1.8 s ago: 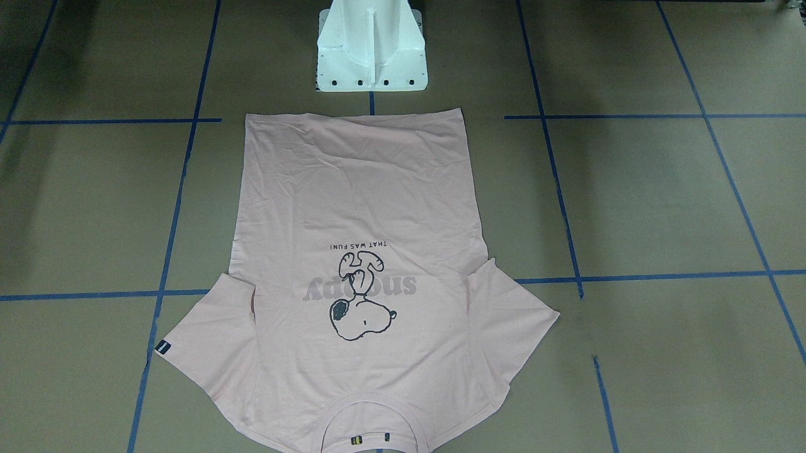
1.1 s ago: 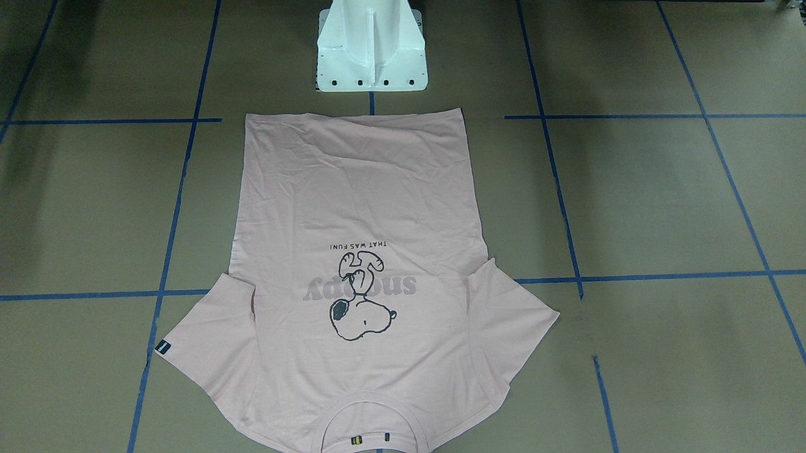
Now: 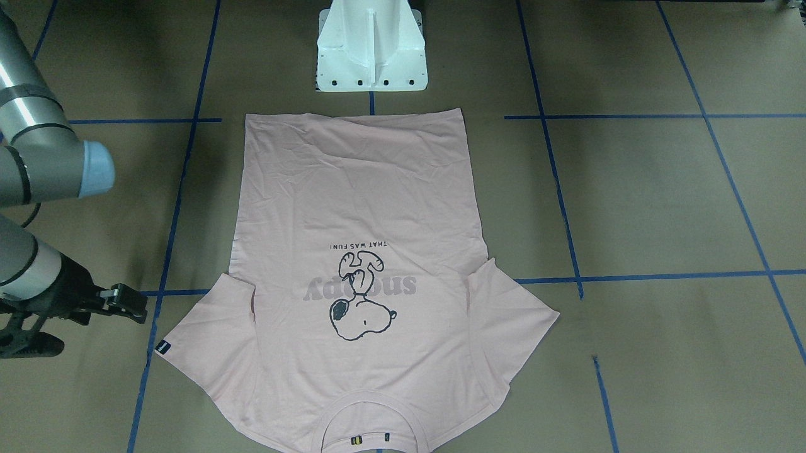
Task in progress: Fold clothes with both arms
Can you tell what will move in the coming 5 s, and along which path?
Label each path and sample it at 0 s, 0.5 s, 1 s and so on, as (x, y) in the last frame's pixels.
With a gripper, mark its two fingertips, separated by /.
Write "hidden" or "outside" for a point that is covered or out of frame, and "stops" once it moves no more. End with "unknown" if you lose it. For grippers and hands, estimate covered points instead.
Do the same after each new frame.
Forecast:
robot's left gripper: outside outside outside outside outside outside outside (796, 204)/(754, 193) (685, 268)/(639, 260) (617, 314)/(575, 311) (581, 317)/(546, 317)
robot's right gripper: (141, 320)/(88, 323) (172, 358)/(127, 350) (172, 363)/(137, 355) (174, 359)/(146, 352) (167, 356)/(165, 356) (231, 346)/(230, 346) (290, 351)/(286, 350) (298, 346)/(257, 343) (277, 287)/(228, 290) (257, 256)/(209, 262) (252, 255)/(204, 260)

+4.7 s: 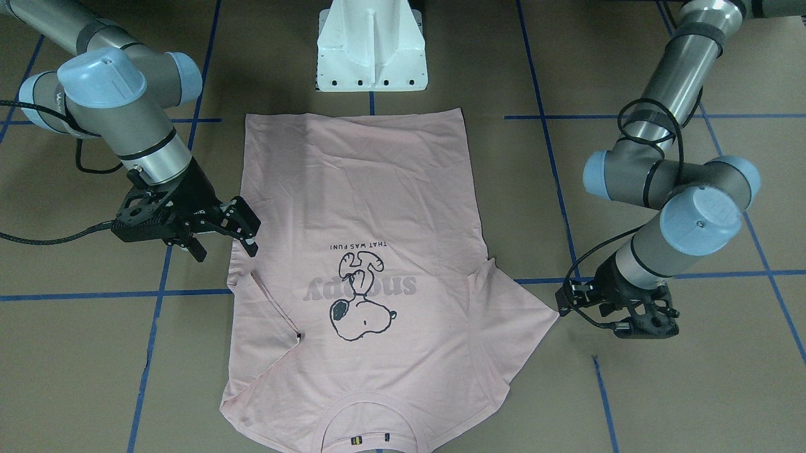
robot's left gripper: (603, 316)/(563, 315) (574, 317)/(541, 317) (560, 318)/(546, 318) (539, 325)/(538, 325) (480, 329)/(480, 329) (461, 362)/(461, 362) (450, 348)/(436, 348) (466, 297)/(420, 291) (485, 244)/(445, 240) (492, 238)/(452, 235) (496, 238)/(456, 235)
robot's right gripper: (254, 255)/(206, 260) (252, 255)/(204, 260) (252, 256)/(204, 260) (252, 257)/(204, 261) (251, 258)/(203, 263) (249, 261)/(201, 265) (250, 260)/(202, 265) (266, 243)/(222, 244) (305, 152)/(270, 146) (291, 105)/(270, 97) (272, 114)/(253, 104)

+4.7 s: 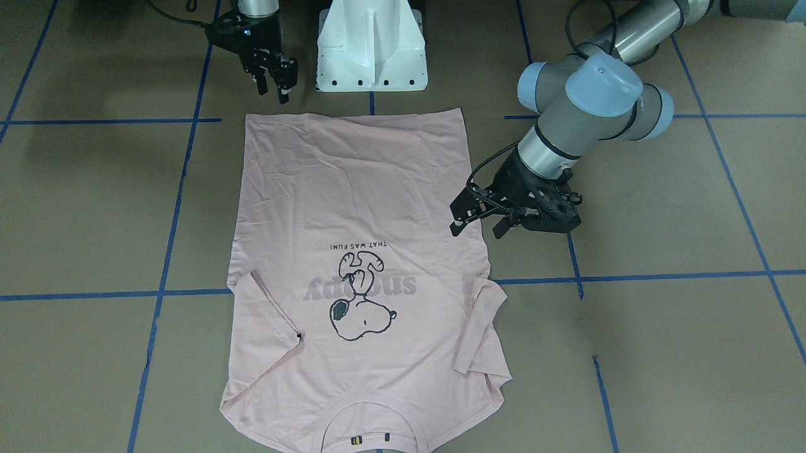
robot's left gripper: (493, 238)/(453, 235) (496, 238)/(456, 235) (496, 238)/(455, 235) (496, 239)/(456, 236) (496, 240)/(456, 237) (496, 241)/(456, 238) (483, 220)/(443, 223) (470, 142)/(438, 151) (464, 116)/(438, 128) (464, 108)/(441, 119) (453, 114)/(451, 115)
robot's right gripper: (281, 107)/(262, 98) (270, 119)/(250, 109) (265, 128)/(243, 116) (262, 132)/(241, 120) (254, 131)/(243, 124) (253, 124)/(252, 124) (257, 116)/(256, 116) (259, 114)/(258, 113) (258, 115)/(257, 114) (256, 116)/(256, 116) (252, 119)/(252, 119)

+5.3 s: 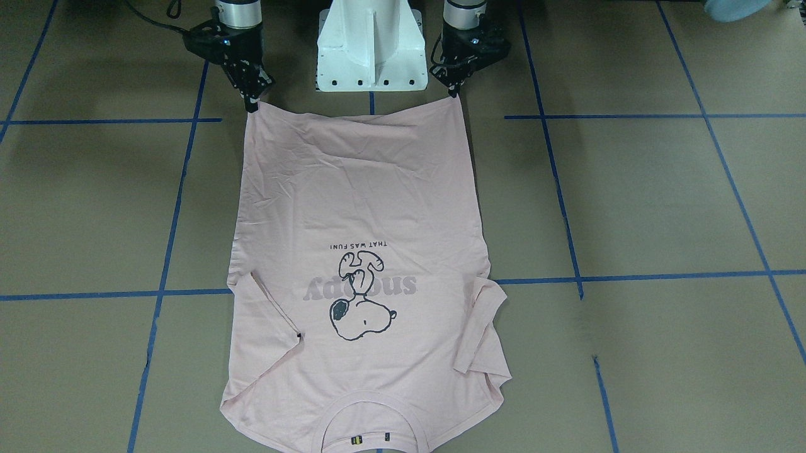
pink Snoopy T-shirt: (363, 282) (362, 252) (363, 255) (366, 276) (368, 295) (368, 299) (369, 302) stops
robot's left gripper: (453, 100)/(452, 100) (451, 66)/(451, 66) (465, 115)/(464, 116) (495, 215)/(495, 215) (501, 249)/(500, 249) (502, 282)/(502, 282) (511, 312)/(511, 313) (517, 321)/(517, 322) (519, 327)/(518, 328) (510, 340)/(510, 340) (508, 348)/(507, 348)
robot's right gripper: (252, 114)/(252, 114) (244, 77)/(243, 77) (257, 126)/(256, 126) (246, 211)/(246, 211) (231, 276)/(231, 276) (239, 317)/(238, 316) (238, 348)/(237, 348) (228, 358)/(227, 357) (218, 363)/(217, 362) stops

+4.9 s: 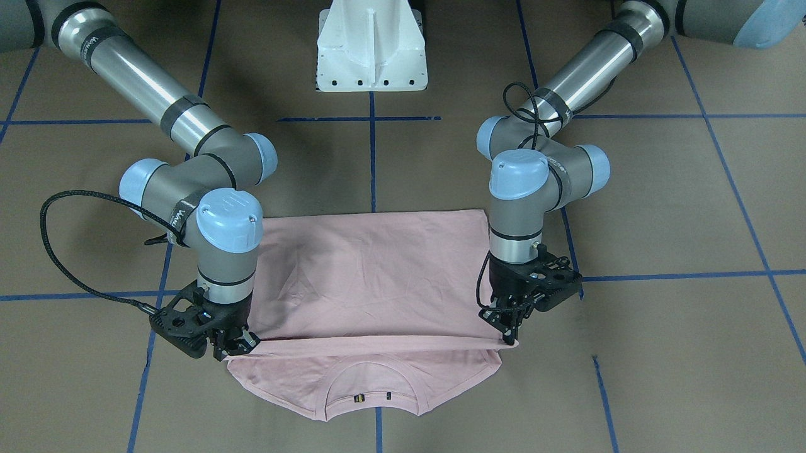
pink Snoopy T-shirt: (369, 308) (368, 309) (368, 310) (368, 310) (368, 310) (368, 310) (360, 295) (344, 266) (328, 237) (319, 215) (317, 199)
robot's left gripper: (509, 348)/(508, 348) (505, 348)/(493, 355) (504, 326)/(491, 331) (510, 320)/(498, 325) (515, 323)/(503, 328) (515, 323)/(503, 328) (518, 324)/(506, 329) (522, 326)/(510, 331) (516, 321)/(504, 326) (482, 269)/(468, 272) (452, 217)/(440, 217)
robot's right gripper: (221, 360)/(221, 360) (244, 370)/(215, 351) (257, 312)/(217, 292) (257, 261)/(228, 245) (252, 238)/(228, 224) (254, 231)/(232, 219) (245, 228)/(240, 225) (243, 222)/(242, 222) (238, 149)/(238, 148) (273, 60)/(272, 60) (284, 60)/(269, 53)

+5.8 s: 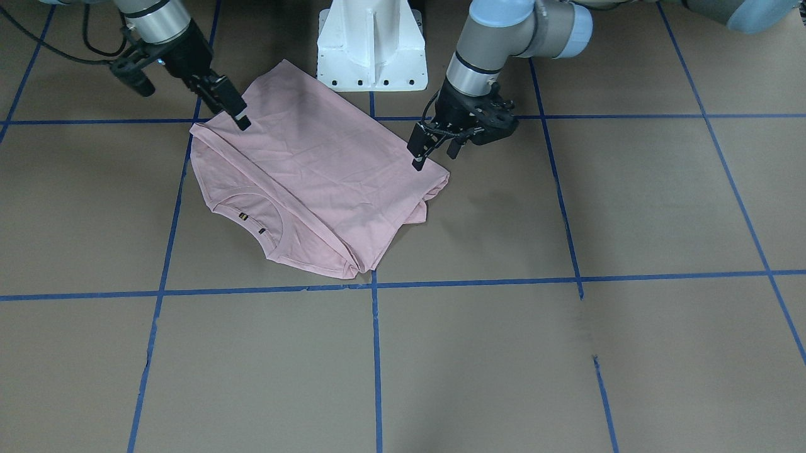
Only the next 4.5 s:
pink Snoopy T-shirt: (314, 175) (314, 175) (314, 175) (314, 175) (325, 186) (350, 211) (376, 236) (387, 247) (399, 259) (404, 264)
robot's left gripper: (449, 160)/(416, 170) (450, 161)/(426, 171) (452, 169)/(432, 179) (452, 174)/(436, 181) (448, 181)/(448, 181) (473, 210)/(472, 210) (489, 311)/(489, 312) (520, 361)/(514, 363) (534, 330)/(516, 337) (533, 326)/(514, 333)
robot's right gripper: (247, 129)/(221, 114) (240, 145)/(216, 131) (243, 151)/(218, 136) (242, 152)/(218, 138) (242, 153)/(218, 138) (244, 152)/(219, 138) (252, 153)/(227, 139) (313, 155)/(284, 144) (362, 153)/(335, 142) (359, 166)/(337, 155)

